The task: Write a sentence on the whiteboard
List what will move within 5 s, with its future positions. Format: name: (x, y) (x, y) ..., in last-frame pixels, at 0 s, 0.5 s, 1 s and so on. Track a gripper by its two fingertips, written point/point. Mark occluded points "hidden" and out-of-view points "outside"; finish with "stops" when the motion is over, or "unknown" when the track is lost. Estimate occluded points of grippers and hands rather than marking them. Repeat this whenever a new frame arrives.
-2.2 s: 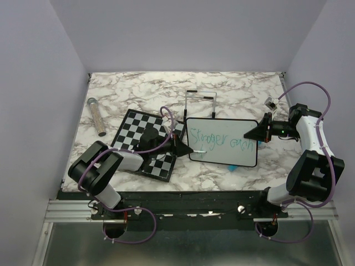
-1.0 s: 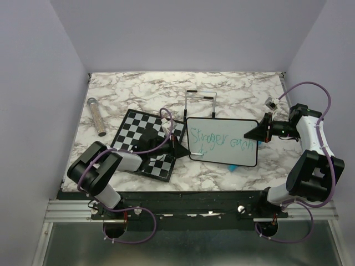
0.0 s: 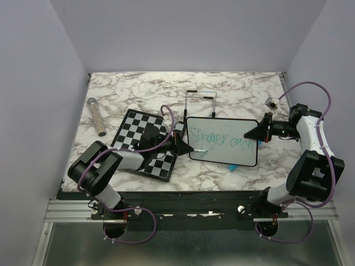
white marker pen: (195, 150) (195, 150) (196, 150) (197, 151) (199, 152) (200, 152) (201, 151) (198, 157) (199, 152) (200, 146) (191, 142)
robot's left gripper: (194, 148)/(194, 148) (194, 151)/(194, 151) (196, 151)/(196, 151) (196, 149)/(196, 149) (198, 151)/(198, 151) (199, 148)/(200, 148) (200, 148)/(200, 148) (197, 154)/(197, 154) (196, 154)/(196, 154) (199, 144)/(199, 144) (189, 140)/(189, 140)

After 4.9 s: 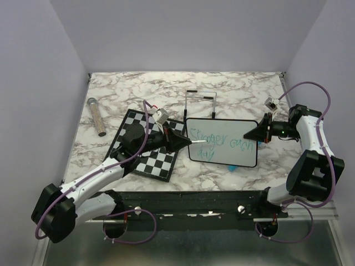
white marker pen: (192, 142) (185, 144) (184, 146) (187, 149) (191, 152) (194, 155) (198, 156) (201, 156) (203, 156) (205, 155) (212, 154)
robot's left gripper: (191, 140)/(191, 140) (184, 143)/(184, 143) (183, 145)/(183, 145) (185, 148)/(185, 148) (188, 149)/(188, 149) (194, 155)/(194, 155) (199, 157)/(199, 157) (200, 156)/(200, 156) (202, 155)/(202, 155) (203, 154)/(203, 154) (211, 151)/(211, 152)

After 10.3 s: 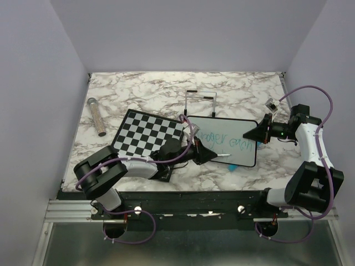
white marker pen: (218, 155) (220, 156) (220, 157) (223, 156) (222, 156) (221, 156) (221, 155) (223, 156) (225, 156) (225, 157) (224, 160)
robot's left gripper: (217, 154)/(217, 154) (219, 154)/(219, 155) (219, 155)/(219, 156) (222, 155)/(222, 155) (219, 158)/(219, 158) (218, 155)/(218, 155) (220, 153)/(221, 153) (224, 155)/(224, 155) (224, 155)/(224, 155) (224, 155)/(224, 155) (223, 159)/(223, 159)

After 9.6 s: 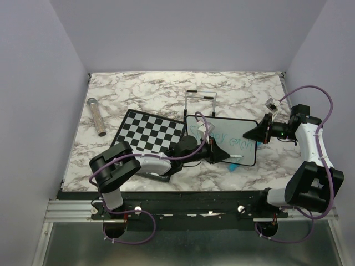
black-framed whiteboard: (222, 141) (222, 141) (222, 141) (222, 141) (222, 140) (223, 138) (223, 135) (226, 128) (230, 105) (214, 95) (207, 89)
white marker pen: (231, 156) (234, 157) (234, 157) (232, 156) (227, 158) (210, 154) (193, 150) (178, 148) (175, 153) (173, 155) (171, 155)
robot's left gripper: (230, 155)/(230, 155) (232, 155)/(232, 155) (233, 155)/(233, 155) (230, 155)/(230, 155) (231, 156)/(231, 156) (230, 155)/(230, 156) (199, 152)/(200, 152) (176, 148)/(177, 148) (174, 152)/(174, 153) (171, 153)/(172, 153) (170, 154)/(170, 154)
robot's right gripper: (244, 134)/(244, 134) (244, 134)/(244, 134) (244, 134)/(244, 134) (244, 134)/(244, 134) (244, 134)/(244, 134) (244, 134)/(244, 134) (244, 134)/(244, 134) (249, 124)/(249, 124) (256, 99)/(256, 99) (236, 88)/(236, 88) (228, 83)/(228, 83)

